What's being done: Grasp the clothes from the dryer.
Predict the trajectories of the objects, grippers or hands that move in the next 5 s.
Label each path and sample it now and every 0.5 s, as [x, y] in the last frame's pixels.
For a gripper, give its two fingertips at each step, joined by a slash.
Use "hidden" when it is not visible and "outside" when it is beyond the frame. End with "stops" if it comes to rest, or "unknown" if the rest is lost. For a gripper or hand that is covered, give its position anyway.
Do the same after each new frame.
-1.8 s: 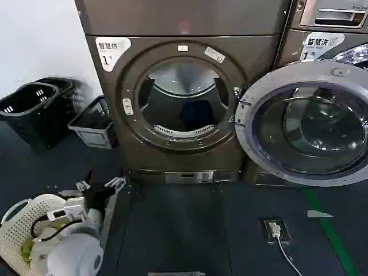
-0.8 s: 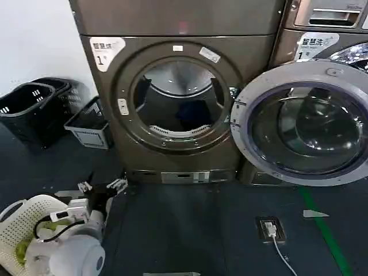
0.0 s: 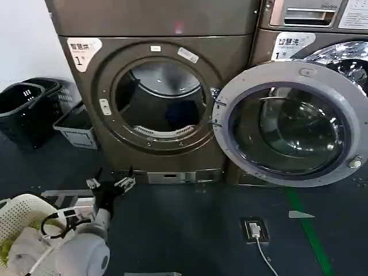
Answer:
dark blue garment: [182, 114] [175, 114] [174, 114] [174, 116] [173, 120] [173, 125] [172, 131] [171, 137] [170, 145] [168, 154] [167, 162]
black two-finger gripper: [102, 167]/[132, 166] [107, 164]/[137, 164] [110, 160]/[140, 160] [112, 159]/[142, 160] [114, 160]/[144, 161] [116, 159]/[145, 160] [116, 159]/[146, 161] stops

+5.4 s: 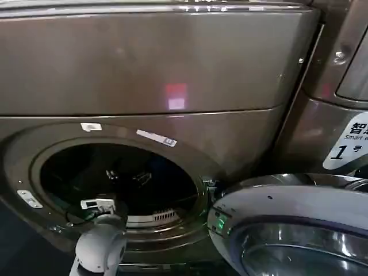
black two-finger gripper: [118, 159]/[148, 162] [119, 145]/[147, 148] [121, 133]/[149, 136] [127, 125]/[152, 129] [132, 125]/[156, 129] [138, 133]/[161, 137] [144, 149]/[167, 151] [148, 161]/[169, 162] [151, 162]/[165, 163] [154, 162]/[161, 163] [156, 163]/[160, 163]

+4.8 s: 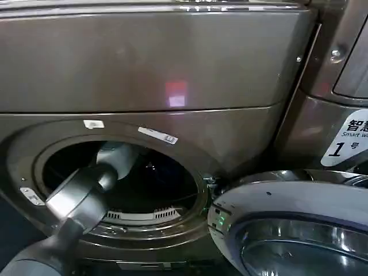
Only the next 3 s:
dark blue garment: [164, 169] [166, 168] [164, 163] [162, 160] [161, 161] [159, 164] [159, 164]
black two-finger gripper: [155, 163]/[159, 163] [157, 158]/[161, 159] [156, 146]/[160, 146] [153, 137]/[157, 138] [152, 136]/[156, 137] [151, 139]/[155, 140] [151, 140]/[155, 141]

